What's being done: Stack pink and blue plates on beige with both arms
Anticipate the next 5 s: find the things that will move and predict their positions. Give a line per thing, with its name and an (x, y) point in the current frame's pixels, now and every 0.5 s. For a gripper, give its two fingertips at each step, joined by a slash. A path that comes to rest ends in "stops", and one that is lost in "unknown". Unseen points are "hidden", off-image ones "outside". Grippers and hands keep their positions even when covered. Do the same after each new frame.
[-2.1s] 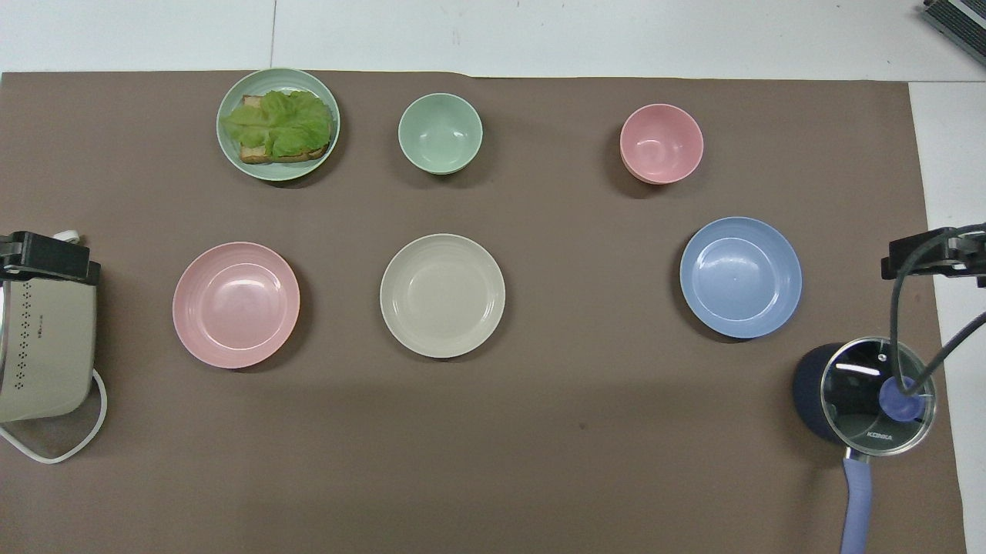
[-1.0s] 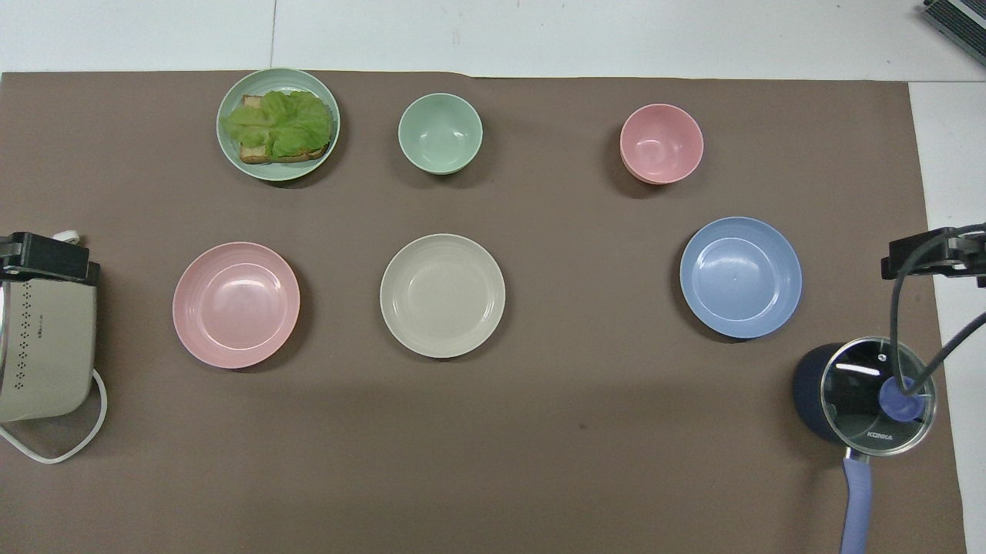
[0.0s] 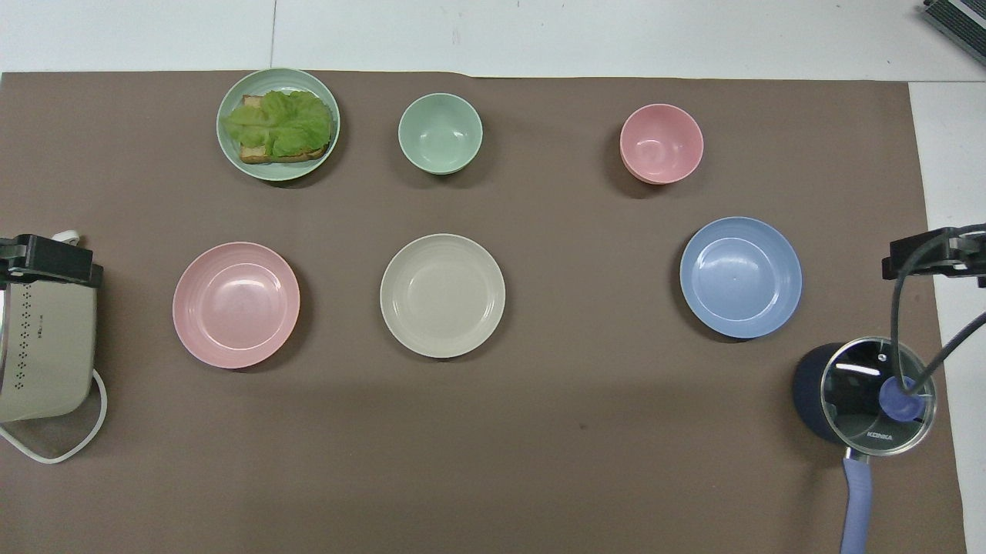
pink plate: (236, 305) (236, 305) (236, 305) (236, 305) (236, 305) (236, 305) (236, 304) (234, 299) (233, 277) (226, 265) (331, 274)
robot's left gripper: (90, 276)/outside (104, 278)/(16, 281) (125, 277)/(42, 281) (136, 275)/(63, 281) (158, 289)/(96, 298) (181, 291)/(123, 299) (196, 290)/(149, 296) (177, 288)/(172, 288) (165, 273)/(162, 273) (155, 256)/(152, 256) (267, 259)/(264, 258)

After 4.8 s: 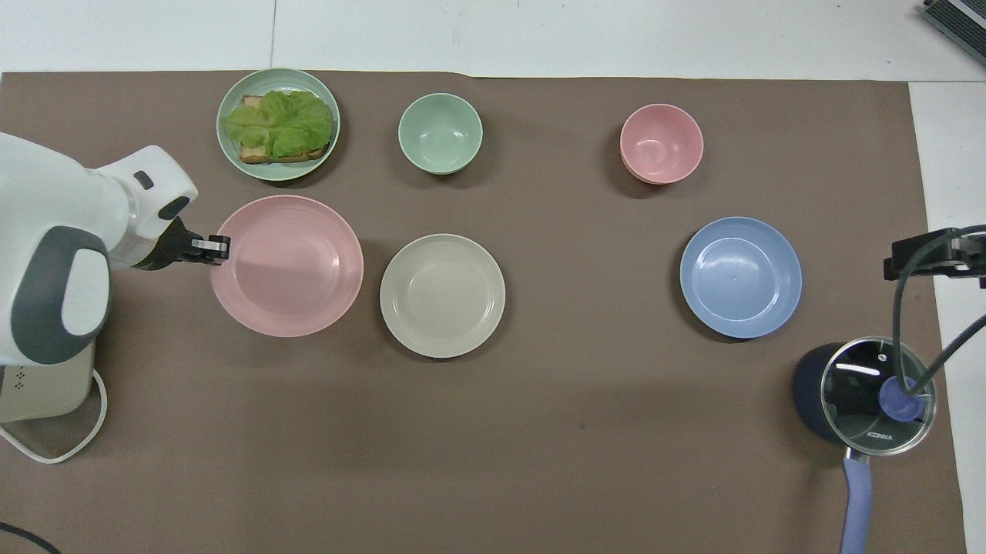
pink plate: (287, 265) (390, 286) (426, 290) (434, 291) (437, 297) stops
robot's left gripper: (212, 255)/(208, 254) (332, 265)/(329, 264) (370, 270)/(367, 269) (372, 268)/(369, 267) (379, 277)/(376, 276) (386, 282)/(377, 280) (406, 278)/(353, 270) (325, 233)/(265, 234) (222, 229)/(154, 237) (135, 259)/(54, 265) (90, 290)/(2, 294)

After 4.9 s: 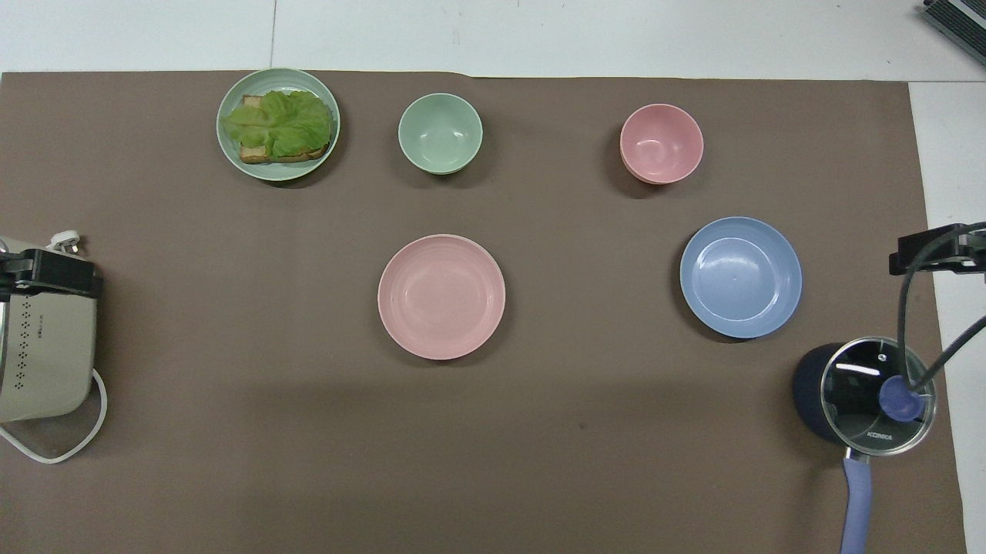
blue plate: (741, 277) (741, 277) (741, 277) (741, 277) (741, 277) (741, 277) (741, 277) (740, 277) (728, 277) (670, 273) (563, 270)
robot's right gripper: outside/(898, 264) outside/(900, 258) outside/(899, 257) (934, 252)/(856, 244) (863, 259)/(801, 252) (822, 273)/(767, 267) (830, 281)/(780, 279) (801, 281)/(792, 281) (798, 277)/(795, 277) (753, 272)/(751, 272) (623, 276)/(621, 276)

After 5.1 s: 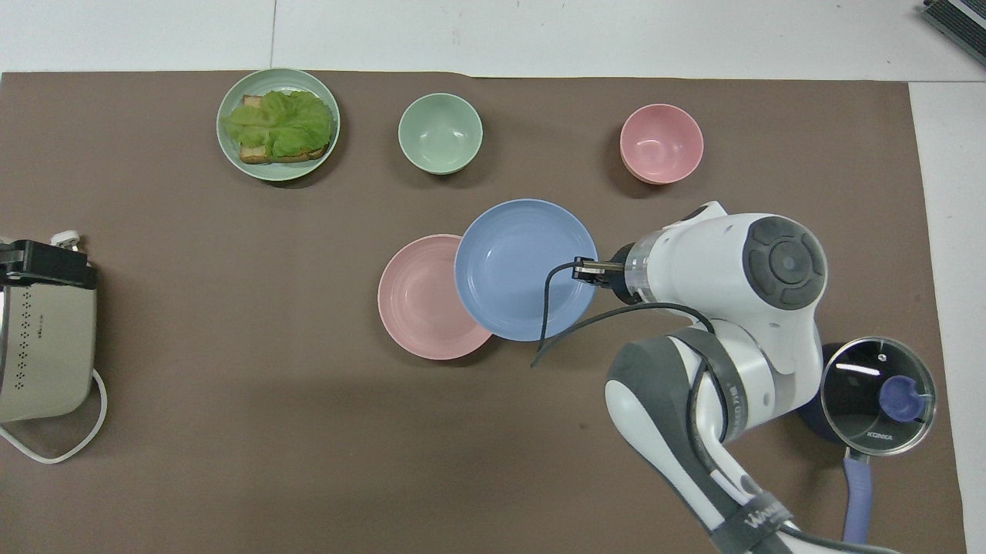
blue plate: (527, 269) (464, 248) (430, 259) (434, 283) (440, 297) stops
robot's right gripper: (593, 277)/(591, 277) (532, 265)/(530, 264) (494, 277)/(492, 276) (496, 304)/(494, 303) (502, 316)/(500, 315) (517, 314)/(489, 303) (624, 273)/(570, 249) (805, 242)/(736, 215) (932, 272)/(843, 249) (930, 273)/(841, 254) (925, 284)/(836, 266)

